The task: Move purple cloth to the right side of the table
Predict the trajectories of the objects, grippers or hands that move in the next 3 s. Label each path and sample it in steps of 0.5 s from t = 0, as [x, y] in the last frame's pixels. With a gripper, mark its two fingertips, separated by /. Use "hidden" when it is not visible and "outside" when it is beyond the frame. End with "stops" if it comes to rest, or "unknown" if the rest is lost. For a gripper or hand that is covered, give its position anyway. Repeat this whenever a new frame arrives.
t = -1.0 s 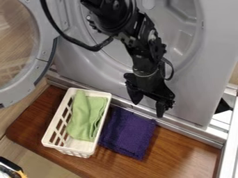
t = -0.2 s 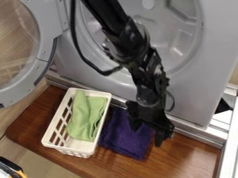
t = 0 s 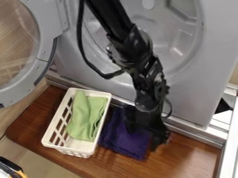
purple cloth: [128, 133] [128, 133] [128, 134] [136, 136] [164, 145] [174, 150] [176, 151]
black robot gripper: [131, 133]/[152, 150] [118, 134]/[141, 150] [116, 140]/[137, 154] [125, 142]/[148, 156] [155, 153]/[179, 170] [171, 157]/[194, 177] [169, 149]/[194, 168]

